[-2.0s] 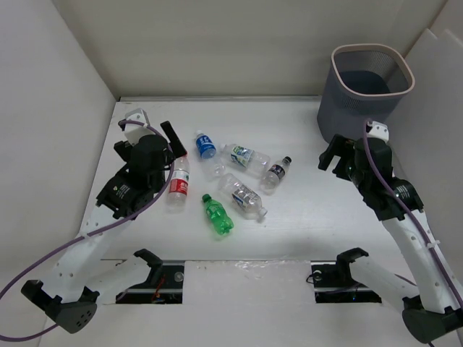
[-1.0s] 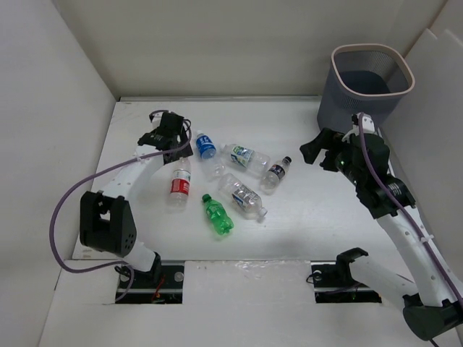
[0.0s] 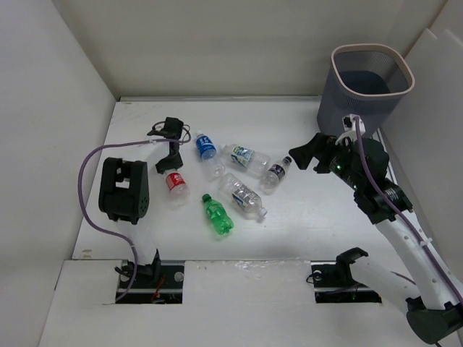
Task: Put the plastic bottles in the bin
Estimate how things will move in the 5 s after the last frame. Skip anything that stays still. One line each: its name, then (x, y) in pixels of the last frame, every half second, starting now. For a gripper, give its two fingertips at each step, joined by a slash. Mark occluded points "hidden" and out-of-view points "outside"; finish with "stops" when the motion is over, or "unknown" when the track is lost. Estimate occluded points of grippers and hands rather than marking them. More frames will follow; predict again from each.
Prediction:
clear bottle with red label: (174, 181) (184, 161) (199, 141) (229, 121) (310, 90) (391, 58) (370, 64) hidden hidden hidden hidden
clear bottle with blue label: (208, 155) (208, 155) (208, 155) (208, 155) (208, 155) (208, 155) (208, 155) (208, 155) (208, 155) (202, 149) (212, 132)
robot's left gripper: (164, 172)/(173, 170) (182, 114)/(191, 112) (215, 117)/(220, 119) (201, 108)/(217, 113) (190, 103)/(208, 101) (186, 107)/(205, 102) (190, 125)/(209, 113) (196, 133)/(215, 120) (196, 148)/(212, 135) (197, 150)/(201, 147) (199, 104)/(207, 100)
robot's right gripper: (290, 150)/(311, 151) (243, 160)/(254, 151) (199, 154)/(201, 139) (199, 140)/(199, 134) (327, 40)/(334, 42) (372, 46)/(383, 60) (386, 40)/(400, 59) (337, 65)/(359, 78) (322, 98)/(343, 108) (308, 105)/(329, 113) (260, 127)/(277, 122)

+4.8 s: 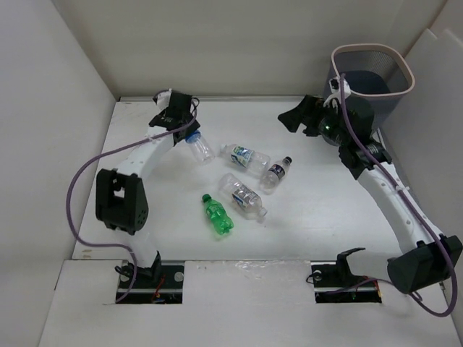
clear bottle with blue label: (195, 141) (234, 121) (245, 113) (245, 108) (318, 63) (350, 72) hidden hidden hidden hidden hidden
green bottle: (218, 215) (218, 215) (218, 215) (218, 215) (218, 215) (218, 215) (218, 215) (218, 215) (218, 215) (210, 210) (204, 170)
robot's left gripper: (186, 132)/(193, 126) (235, 96)/(243, 95) (246, 95)/(253, 96) (249, 93)/(255, 94) (230, 90)/(250, 86) (202, 145)/(224, 135) (194, 189)/(215, 175) (201, 213)/(220, 196) (207, 218)/(223, 204) (203, 215)/(212, 206) (190, 159)/(201, 154)
robot's right gripper: (279, 116)/(298, 118) (240, 146)/(252, 133) (234, 140)/(252, 129) (227, 132)/(242, 125) (284, 89)/(295, 90) (350, 60)/(368, 73) (362, 47)/(383, 62) (316, 75)/(339, 84) (300, 97)/(322, 104) (285, 98)/(306, 98) (237, 165)/(244, 151)

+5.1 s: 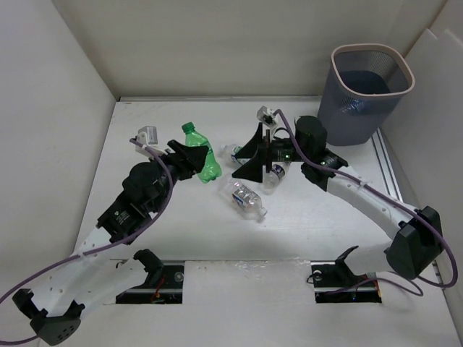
green bottle: (202, 153) (218, 148) (217, 139) (352, 52) (362, 84) hidden hidden hidden hidden hidden hidden
clear bottle with white, blue and orange label: (242, 195) (242, 195) (242, 195) (242, 195) (242, 195) (242, 195) (242, 195) (243, 193) (241, 190) (237, 164) (239, 155)
robot's left gripper: (194, 150)/(206, 147) (213, 144)/(223, 144) (205, 139)/(227, 138) (200, 137)/(223, 131) (213, 150)/(236, 144) (221, 189)/(241, 176) (221, 201)/(240, 185) (225, 190)/(242, 173) (232, 184)/(236, 179) (226, 157)/(235, 152) (233, 140)/(242, 139)
robot's right gripper: (232, 175)/(234, 157) (216, 170)/(219, 151) (215, 158)/(218, 146) (336, 61)/(345, 65) (368, 59)/(377, 74) (370, 58)/(382, 73) (328, 90)/(343, 98) (322, 96)/(337, 103) (317, 99)/(330, 105) (257, 153)/(267, 143) (234, 168)/(242, 152)

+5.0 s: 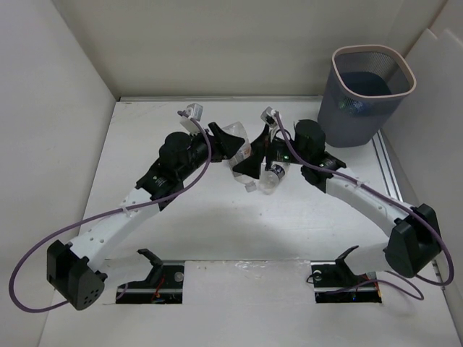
clear bottle with white, blue and orange label: (239, 155) (268, 124) (376, 60) (379, 80) hidden hidden hidden hidden hidden hidden hidden
clear bottle with blue and green label: (245, 158) (245, 158) (245, 158) (245, 158) (245, 158) (245, 158) (243, 155) (240, 145) (249, 118) (267, 102) (335, 61)
robot's left gripper: (233, 140)/(242, 139) (218, 133)/(240, 129) (213, 141)/(235, 136) (222, 154)/(243, 149) (228, 161)/(250, 150) (225, 158)/(240, 139) (234, 162)/(246, 144) (226, 142)/(230, 135) (244, 106)/(251, 103) (253, 108)/(261, 108) (224, 113)/(247, 108)
robot's right gripper: (233, 167)/(241, 152) (250, 126)/(257, 121) (373, 57)/(379, 66) (399, 38)/(407, 60) (357, 60)/(373, 77) (330, 98)/(347, 109) (326, 99)/(344, 108) (291, 118)/(308, 117) (261, 135)/(279, 128) (240, 138)/(251, 132) (296, 77)/(309, 77)

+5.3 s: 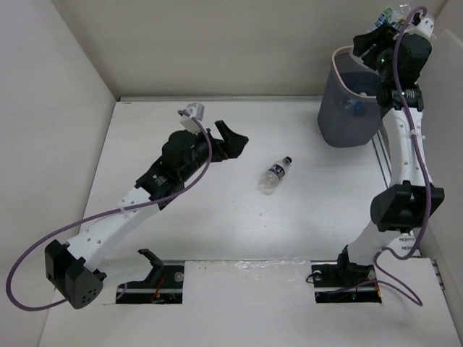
clear bottle with blue and green label: (378, 35) (365, 75) (357, 92) stops
small clear bottle with black cap: (276, 174) (276, 174) (276, 174) (276, 173) (279, 174) (288, 156) (289, 154) (296, 130) (371, 56) (385, 52) (355, 81)
robot's left gripper: (223, 140)/(247, 137) (228, 152)/(253, 155) (246, 157)/(269, 167) (264, 162)/(284, 174) (274, 177)/(284, 182) (283, 160)/(292, 168) (287, 160)/(296, 167) (277, 151)/(298, 164) (271, 190)/(289, 209) (260, 202)/(279, 220) (252, 200)/(273, 215)
robot's right gripper: (356, 38)/(370, 46) (375, 46)/(396, 64) (347, 103)/(370, 116) (333, 138)/(355, 145) (325, 140)/(346, 145) (294, 151)/(305, 152) (284, 149)/(289, 149) (293, 114)/(300, 116) (382, 37)/(389, 51) (402, 35)/(413, 51) (385, 36)/(405, 56)

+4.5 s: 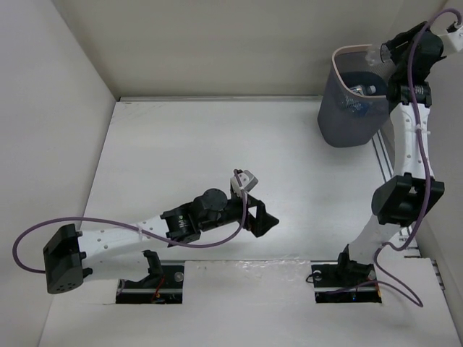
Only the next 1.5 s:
small clear bottle with black cap: (386, 52) (354, 82) (351, 101) (352, 108)
robot's left gripper: (260, 202)/(278, 220) (252, 199)/(273, 213) (215, 146)/(246, 142) (142, 157)/(170, 146)
robot's right gripper: (401, 35)/(412, 51) (385, 34)/(406, 54) (363, 57)/(393, 71) (357, 140)/(388, 146)

